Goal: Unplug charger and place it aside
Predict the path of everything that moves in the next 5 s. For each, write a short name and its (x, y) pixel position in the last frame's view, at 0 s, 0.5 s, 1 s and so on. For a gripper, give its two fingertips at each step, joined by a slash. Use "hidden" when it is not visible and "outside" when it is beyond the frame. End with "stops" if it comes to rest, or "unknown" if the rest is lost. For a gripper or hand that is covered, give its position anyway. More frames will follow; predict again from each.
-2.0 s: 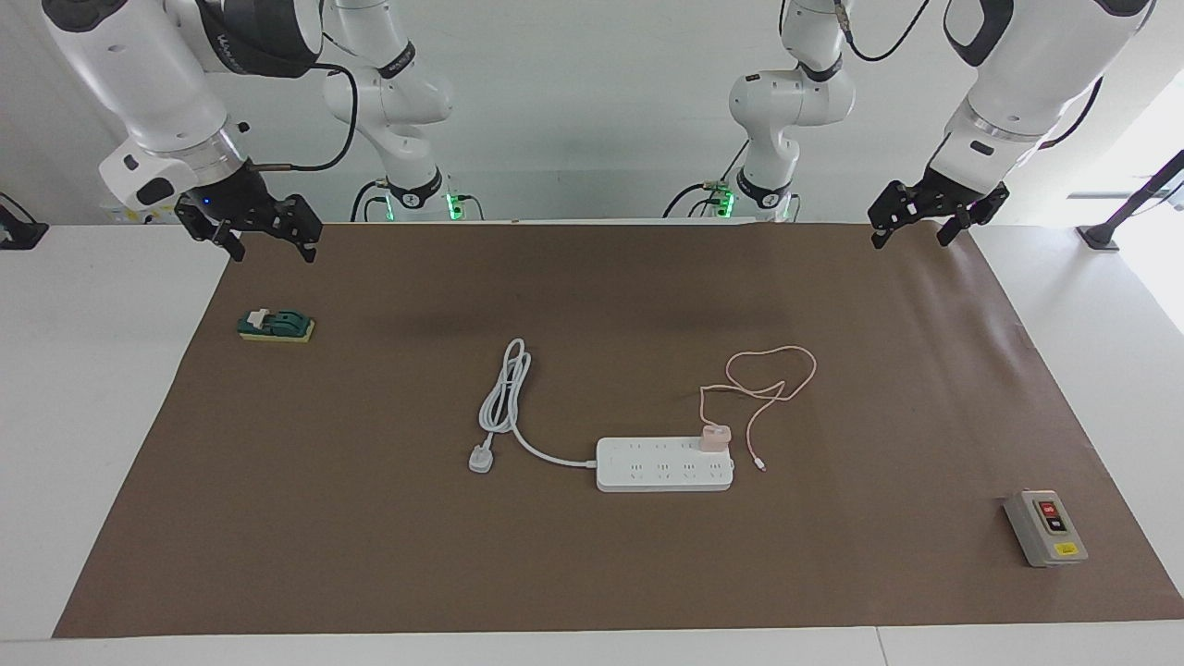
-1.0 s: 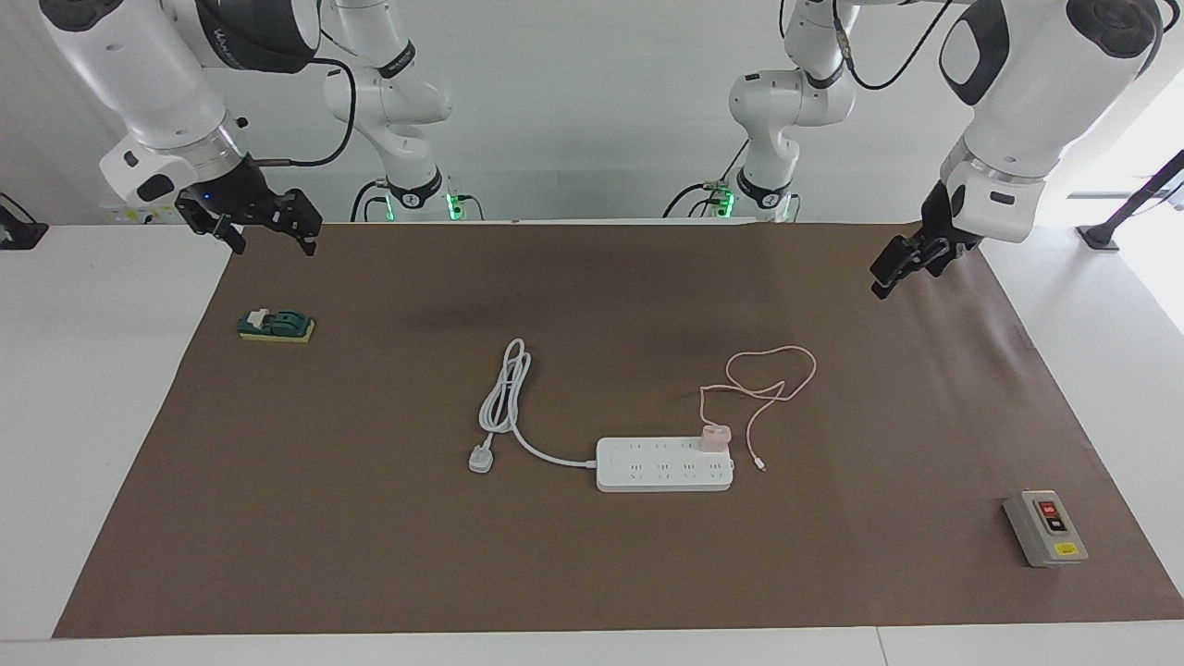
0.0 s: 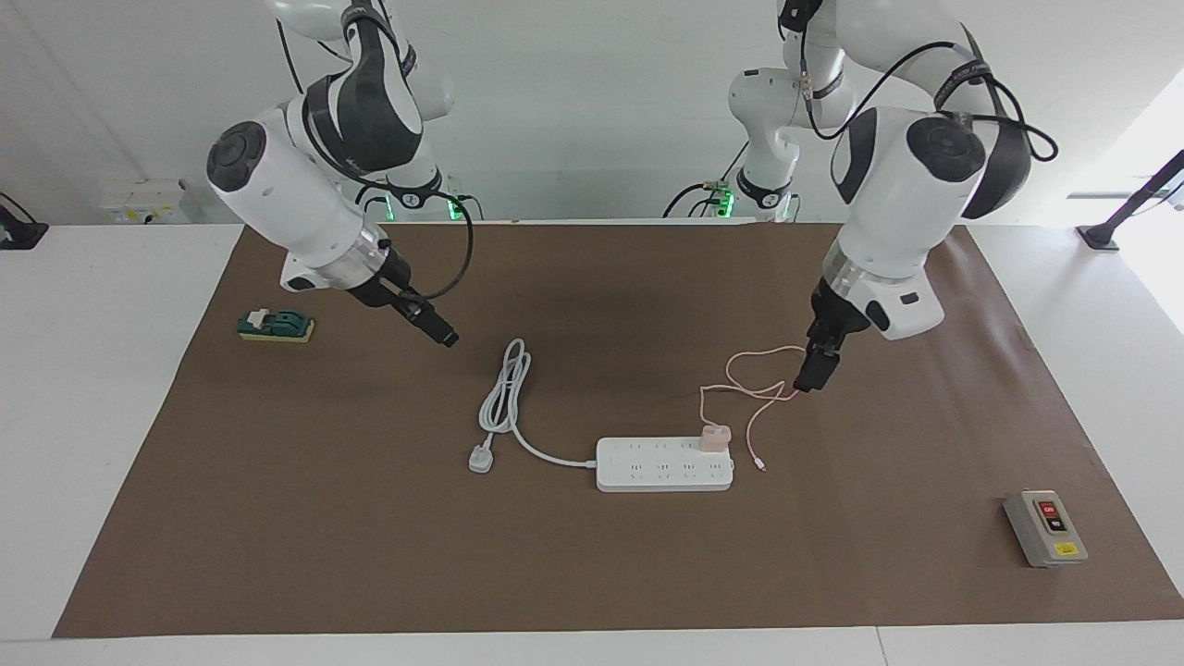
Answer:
pink charger with cable: (716, 438) (716, 438) (716, 438) (716, 438) (716, 438) (716, 438) (716, 438) (716, 438) (716, 438) (717, 437) (732, 415)
robot's left gripper: (791, 395)/(800, 347) (729, 452)/(728, 402) (735, 461)/(729, 411) (731, 471)/(722, 421) (730, 471)/(720, 422) (726, 461)/(719, 433) (722, 451)/(718, 435) (722, 451)/(718, 435) (722, 451)/(718, 435) (722, 451)/(718, 435) (736, 436)/(733, 419)
robot's right gripper: (436, 319)/(463, 351) (544, 373)/(551, 421) (601, 414)/(604, 464) (619, 436)/(624, 487) stops

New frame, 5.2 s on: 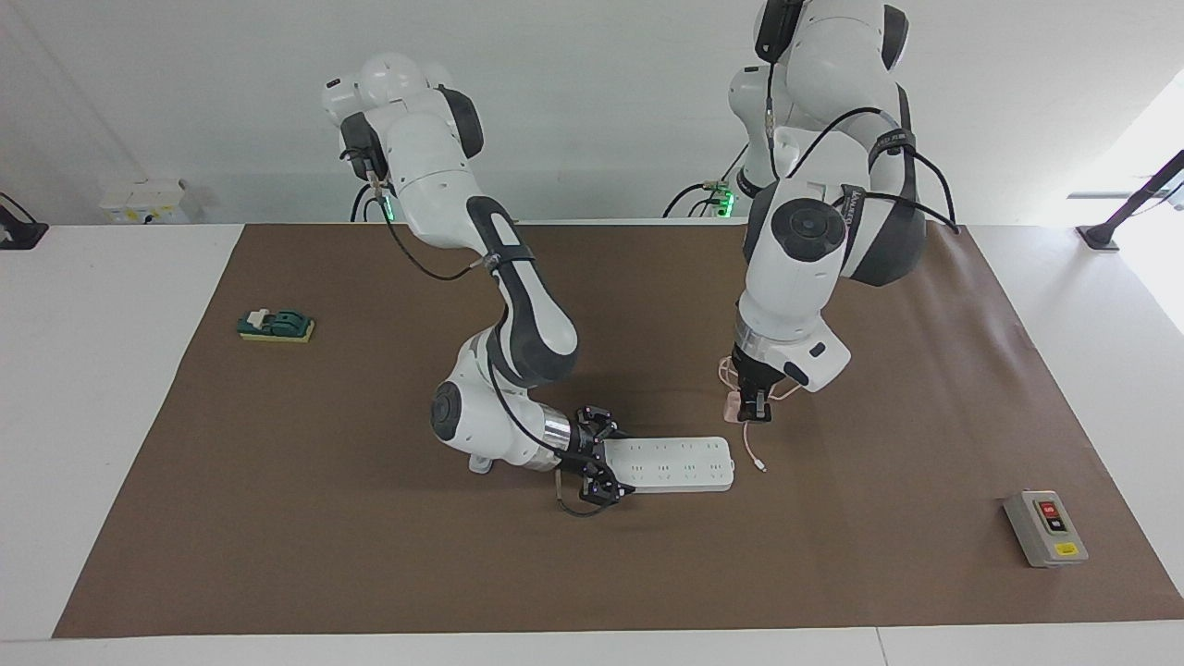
pink charger with cable: (738, 407) (742, 405) (784, 392) (842, 363) (849, 344) stops
robot's left gripper: (747, 419)/(745, 402) (745, 415)/(753, 400) (807, 397)/(822, 388) (834, 353)/(850, 349) (839, 347)/(854, 344) (856, 347)/(893, 338) (902, 335)/(946, 325) (955, 294)/(1004, 282) (948, 266)/(999, 253) (901, 261)/(961, 252) (881, 251)/(940, 245)
robot's right gripper: (624, 441)/(629, 488) (624, 441)/(629, 488) (633, 439)/(639, 489) (592, 430)/(595, 484) (488, 386)/(501, 438) (388, 342)/(421, 380) (285, 332)/(342, 346) (215, 307)/(286, 303) (191, 230)/(265, 225) (215, 239)/(285, 234) (217, 238)/(287, 234)

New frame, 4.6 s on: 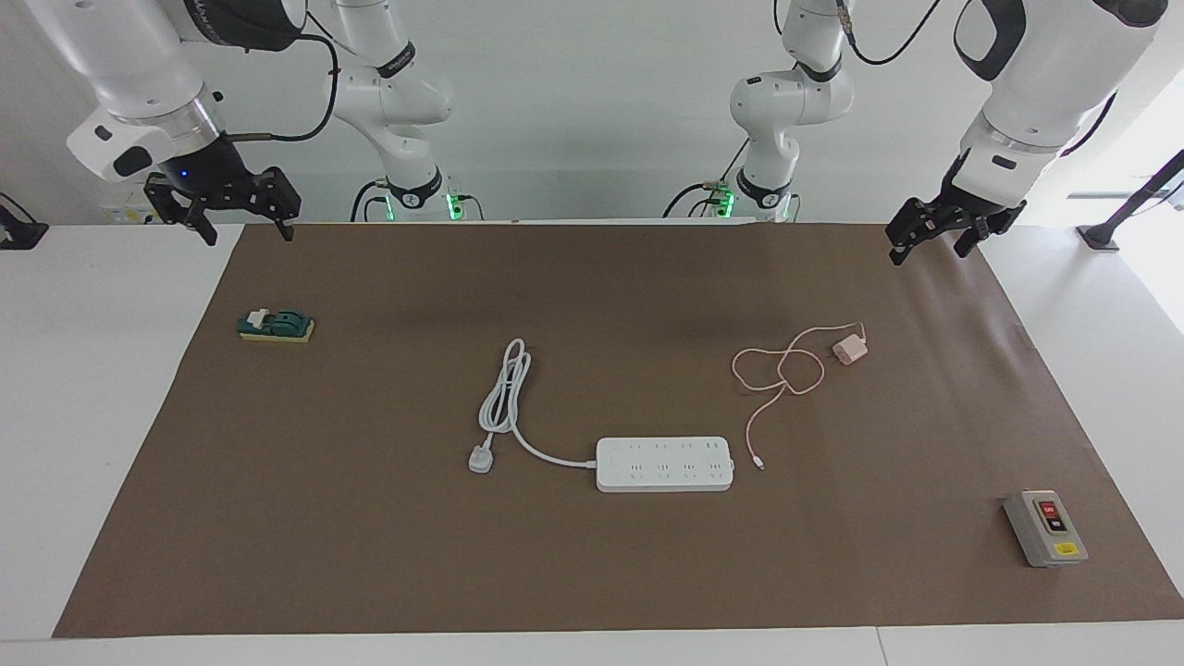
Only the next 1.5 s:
robot's left gripper: (899, 258)/(959, 250) (878, 248)/(937, 243) (866, 246)/(926, 242) (867, 246)/(928, 242)

